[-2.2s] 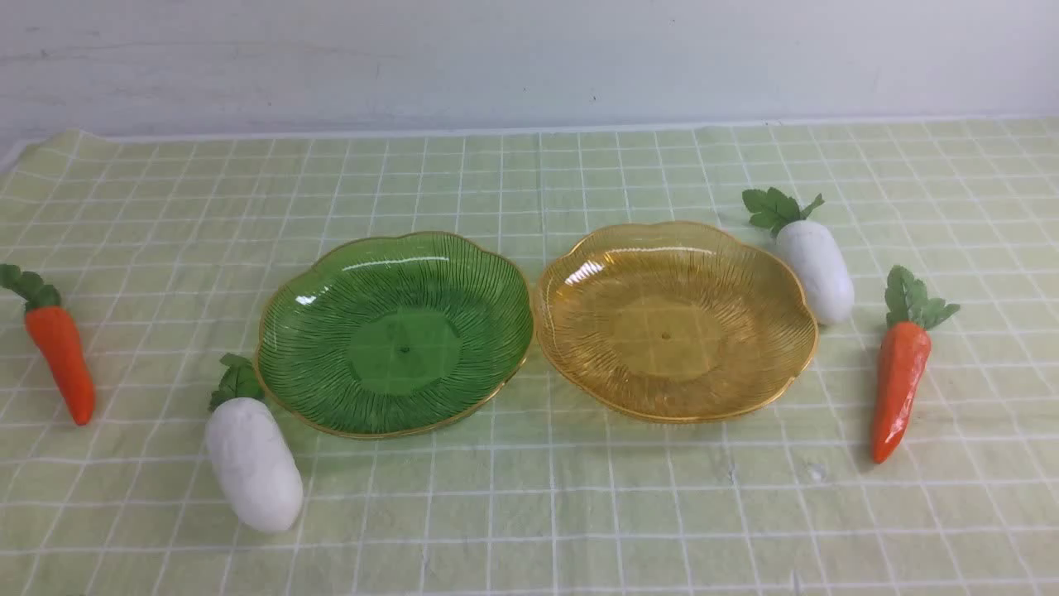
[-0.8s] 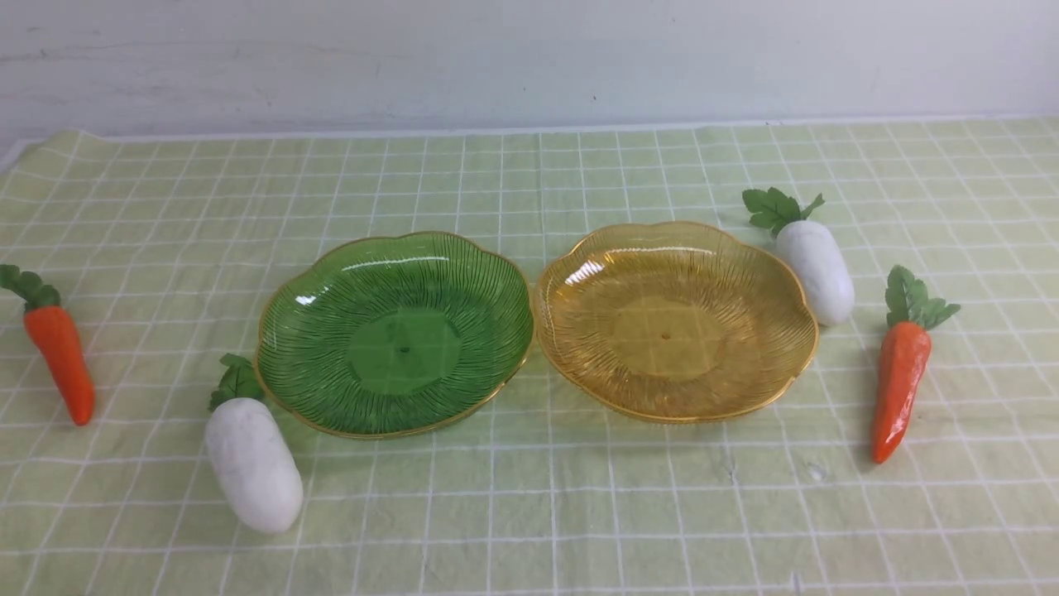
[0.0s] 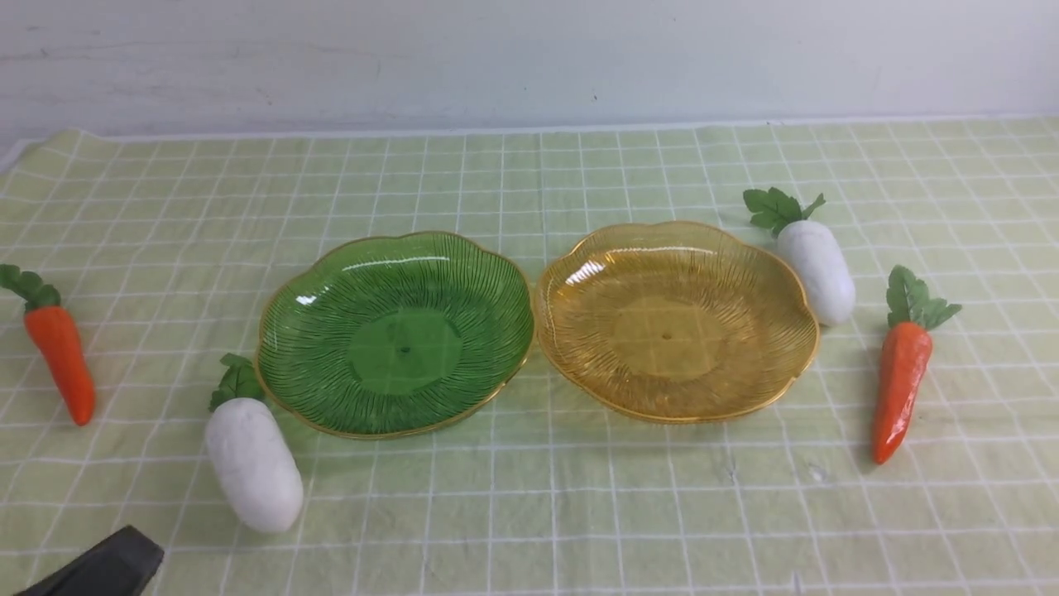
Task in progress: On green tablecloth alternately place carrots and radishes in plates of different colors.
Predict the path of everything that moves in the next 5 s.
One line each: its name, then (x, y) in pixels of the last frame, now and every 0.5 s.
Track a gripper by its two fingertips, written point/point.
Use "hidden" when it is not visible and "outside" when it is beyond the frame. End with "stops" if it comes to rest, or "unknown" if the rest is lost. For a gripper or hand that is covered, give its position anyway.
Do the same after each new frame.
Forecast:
orange toy carrot: (55, 343) (55, 343) (55, 343) (55, 343) (48, 348) (115, 259) (307, 296) (378, 323) (395, 332) (412, 341) (415, 343)
white toy radish: (252, 452) (252, 452) (252, 452) (252, 452) (252, 452) (252, 452) (252, 452) (250, 454) (248, 458) (245, 461) (348, 412)
robot's left gripper: (144, 547)/(144, 547) (151, 528)/(156, 526) outside/(28, 370) (17, 373)/(76, 343) (46, 412)/(87, 390) (50, 314)/(81, 305) (312, 319)/(346, 312) (247, 318)/(323, 314) (150, 461)/(236, 455) (200, 471)/(277, 455) (166, 495)/(233, 493)

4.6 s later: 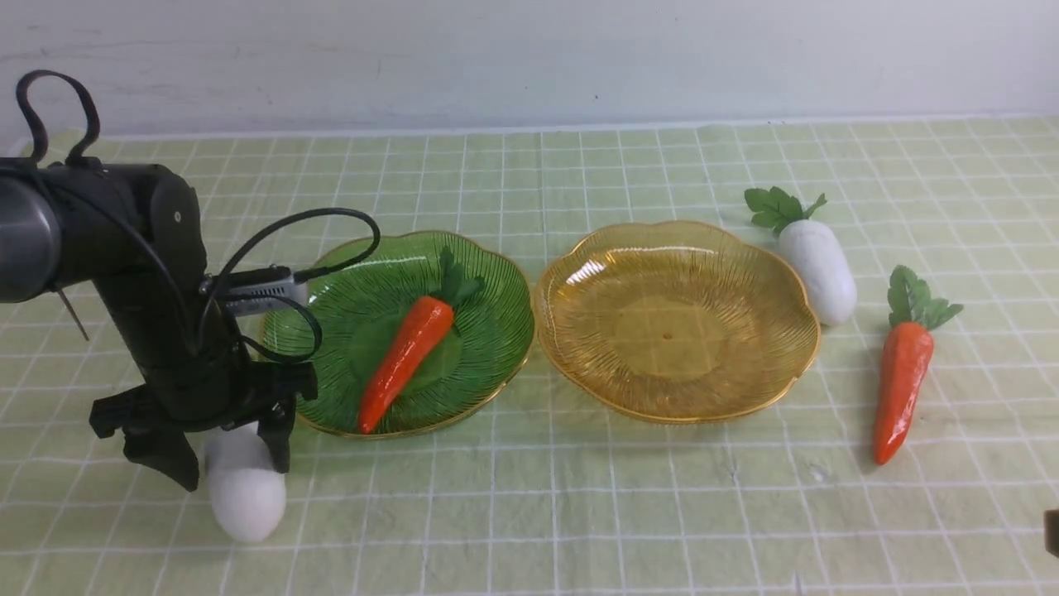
white toy radish: (245, 462) (374, 399) (503, 336) (632, 273) (635, 298) (638, 323) (640, 338) stops
orange toy carrot: (903, 361) (903, 361) (903, 361) (903, 361) (903, 361) (903, 361) (903, 361) (914, 357) (768, 220) (632, 235) (508, 296)
robot's left gripper: (201, 478)/(279, 464) (145, 460)/(214, 461) (373, 286)/(432, 276) (608, 296)/(661, 285) (610, 282)/(652, 274) (504, 132)/(504, 132) (378, 266)/(378, 266) (351, 342)/(351, 342) (307, 329)/(307, 330) (196, 305)/(198, 304) (201, 304)/(204, 304)
robot's right gripper: outside outside outside outside outside (989, 446)/(992, 447) (899, 382)/(940, 391) (892, 398)/(929, 408) (807, 253)/(837, 258) (477, 264)/(503, 268) (446, 305)/(520, 309)

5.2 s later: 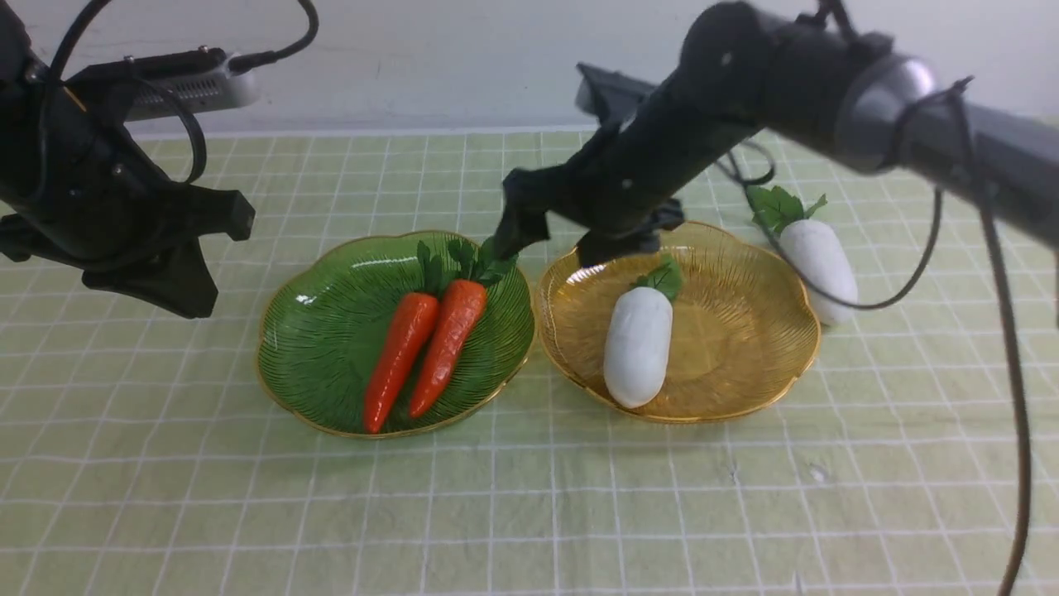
white toy radish: (807, 258) (807, 258) (810, 258) (816, 236) (821, 180) (755, 247) (692, 312) (680, 316) stops
robot's left gripper: (201, 304)/(204, 304) (201, 304)/(204, 304) (201, 304)/(204, 304) (200, 304)/(201, 304) (191, 304)/(193, 304) (178, 305)/(180, 305) (176, 305)/(178, 305) (173, 305)/(175, 305) stops
robot's right gripper: (502, 252)/(577, 259) (793, 195)/(868, 199) (779, 255)/(842, 258) (828, 227)/(883, 224) (807, 70)/(865, 79) (717, 271)/(771, 274) (668, 281)/(737, 280) (853, 132)/(936, 115) outside outside outside

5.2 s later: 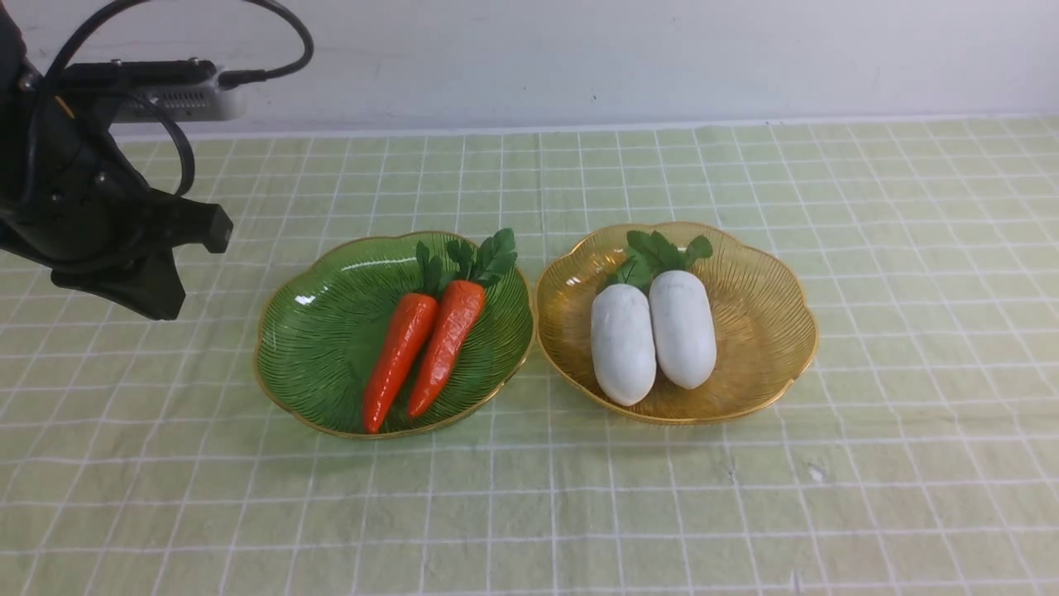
robot's left gripper: (167, 305)/(169, 305) (167, 305)/(169, 305) (154, 289)/(156, 289) (27, 191)/(32, 191) outside outside outside outside outside stops

